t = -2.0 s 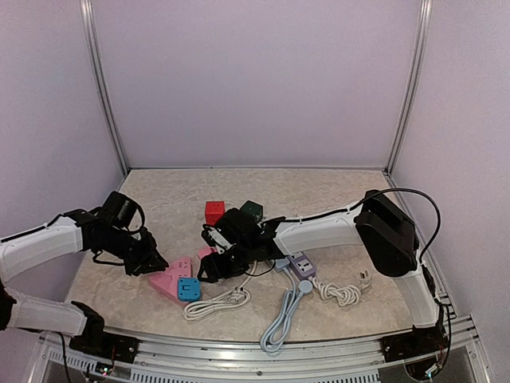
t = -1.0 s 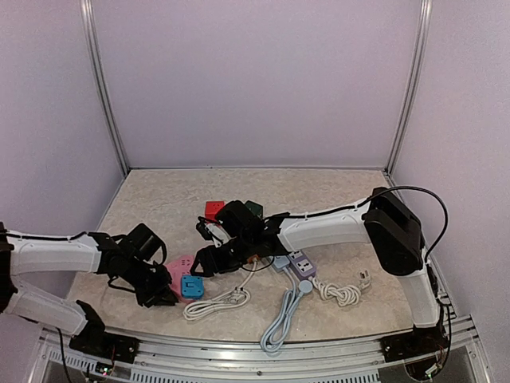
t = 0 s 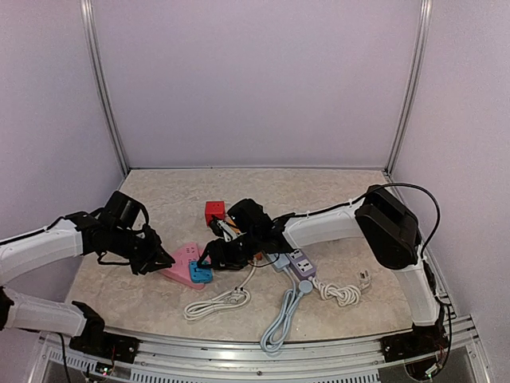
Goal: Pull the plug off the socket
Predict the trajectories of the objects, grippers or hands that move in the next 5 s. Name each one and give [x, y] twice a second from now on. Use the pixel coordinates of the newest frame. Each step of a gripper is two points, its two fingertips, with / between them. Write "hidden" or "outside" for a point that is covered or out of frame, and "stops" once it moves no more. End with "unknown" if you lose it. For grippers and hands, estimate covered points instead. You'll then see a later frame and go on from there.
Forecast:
blue square plug adapter: [200, 271] [200, 271] [199, 271] [198, 271] [198, 271] [197, 271] [197, 271] [196, 269] [202, 262] stops
robot's left gripper: [171, 264]/[173, 261] [173, 265]/[176, 262] [176, 265]/[178, 263] [180, 264]/[182, 262] [181, 263]/[183, 261] [183, 263]/[185, 260] [182, 263]/[184, 261] [180, 263]/[182, 261] [180, 262]/[182, 259] [181, 261]/[183, 259] [186, 261]/[188, 258]
robot's right gripper: [198, 266]/[213, 268] [194, 267]/[207, 270] [196, 267]/[206, 269] [195, 261]/[204, 263] [193, 261]/[203, 264] [194, 262]/[201, 264] [193, 265]/[202, 268] [197, 262]/[200, 263] [199, 253]/[206, 256] [198, 258]/[202, 260] [199, 260]/[201, 261]

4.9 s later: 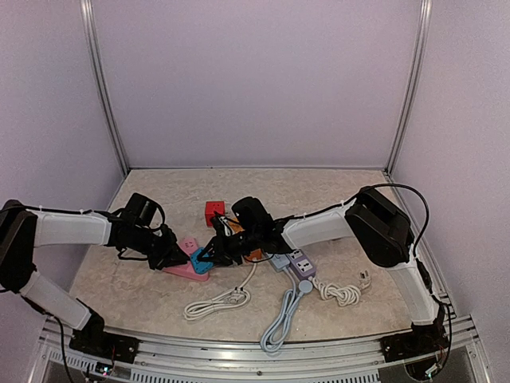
blue square plug adapter: [202, 260] [202, 260] [202, 260] [212, 257] [223, 256] [231, 261] [232, 262] [234, 267] [232, 271] [229, 272] [228, 273]
robot's left gripper: [186, 261]/[188, 258] [186, 261]/[187, 258] [186, 260]/[188, 258] [186, 260]/[188, 258] [175, 259]/[177, 257] [173, 260]/[174, 258] [173, 260]/[174, 258] [173, 260]/[174, 258] [173, 260]/[175, 258] [173, 260]/[175, 258] [166, 260]/[169, 256]
robot's right gripper: [199, 260]/[201, 261] [199, 259]/[201, 261] [199, 258]/[201, 260] [194, 243]/[196, 245] [220, 256]/[223, 257] [227, 260]/[231, 259] [228, 264]/[233, 262] [228, 269]/[240, 264] [220, 270]/[234, 264] [211, 270]/[225, 264] [207, 259]/[229, 251]

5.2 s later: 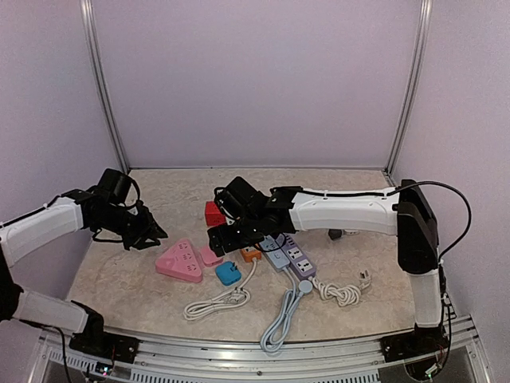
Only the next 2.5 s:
robot's left gripper: [159, 241]/[166, 235] [130, 211]/[153, 191] [100, 221]/[118, 200] [95, 218]/[114, 200] [88, 217]/[108, 203] [104, 217]/[125, 208]
robot's right gripper: [212, 246]/[239, 238] [280, 193]/[312, 193] [388, 189]/[418, 196] [408, 215]/[435, 223] [393, 207]/[420, 209] [391, 206]/[418, 206]

